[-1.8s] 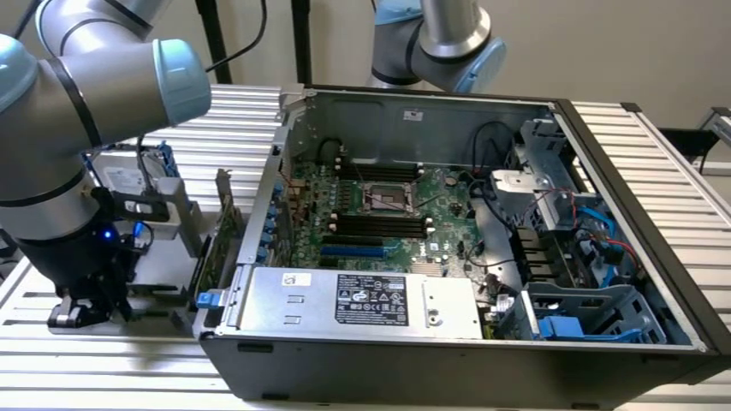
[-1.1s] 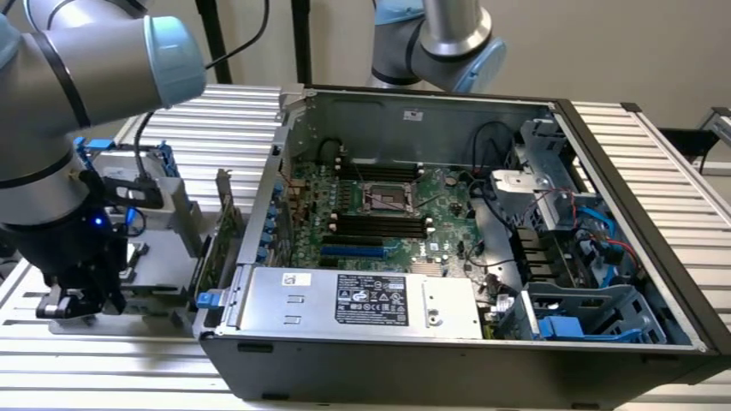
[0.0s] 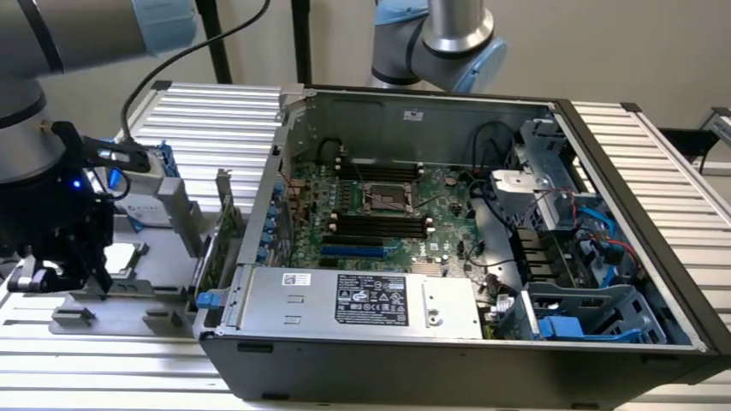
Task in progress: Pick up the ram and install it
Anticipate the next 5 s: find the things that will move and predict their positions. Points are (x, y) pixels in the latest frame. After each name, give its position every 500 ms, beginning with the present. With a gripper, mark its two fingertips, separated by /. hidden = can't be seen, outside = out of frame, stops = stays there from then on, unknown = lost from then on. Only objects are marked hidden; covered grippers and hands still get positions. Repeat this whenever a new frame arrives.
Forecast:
green RAM stick: (89, 287) (91, 276) (94, 264) (97, 252) (110, 240) (124, 227) (137, 214) (152, 203) (176, 196) (199, 189) (222, 182)
gripper: (101, 285)/(99, 288) (103, 274)/(101, 277) (106, 263)/(104, 266) (110, 252)/(108, 254) (116, 239)/(114, 242) (130, 226)/(129, 229) (148, 213)/(146, 216) (166, 199)/(165, 202) (187, 187)/(186, 190) (211, 182)/(210, 185) (236, 179)/(236, 182)

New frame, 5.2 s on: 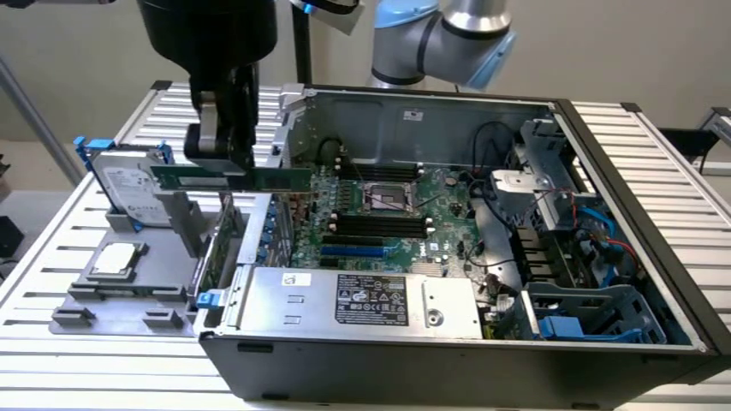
green RAM stick: (232, 179) (258, 177) (285, 176) (310, 174) (327, 166) (340, 159) (351, 153) (362, 147) (373, 141) (379, 139) (383, 142)
gripper: (246, 178)/(246, 181) (272, 176)/(272, 179) (298, 175)/(298, 178) (323, 174)/(323, 176) (339, 165)/(339, 168) (349, 155)/(349, 158) (358, 146)/(358, 148) (368, 139)/(368, 142) (379, 137)/(379, 139) (387, 140)/(388, 143) (392, 145)/(392, 147)

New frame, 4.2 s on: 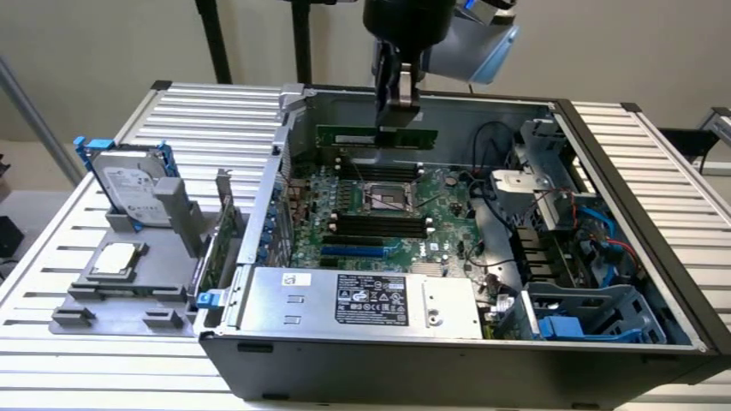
green RAM stick: (377, 138) (381, 140) (385, 143) (389, 145) (393, 146) (397, 146) (400, 145) (401, 145) (401, 145) (400, 147) (397, 151)
gripper: (383, 138)/(383, 140) (390, 142)/(390, 144) (393, 147)/(393, 149) (396, 147)/(396, 149) (398, 146)/(399, 148) (402, 145)/(402, 147) (406, 145)/(406, 147) (406, 145)/(406, 147) (406, 145)/(406, 147) (406, 145)/(406, 148) (403, 151)/(403, 153)

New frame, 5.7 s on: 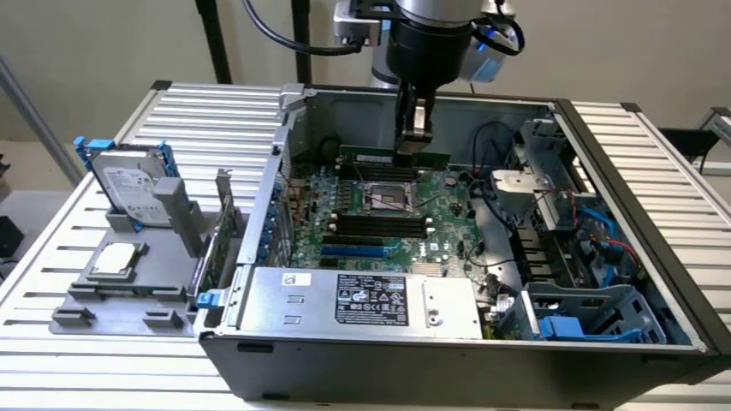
green RAM stick: (394, 159) (393, 164) (392, 169) (391, 176) (390, 180) (390, 185) (390, 190) (390, 194) (389, 199) (388, 203) (387, 208)
gripper: (399, 159)/(399, 161) (398, 165)/(398, 167) (397, 170)/(397, 172) (396, 176)/(396, 178) (396, 181)/(396, 183) (395, 186)/(395, 188) (394, 191)/(394, 193) (393, 196)/(393, 198) (393, 200)/(393, 202) (392, 205)/(392, 207) (391, 209)/(391, 211)

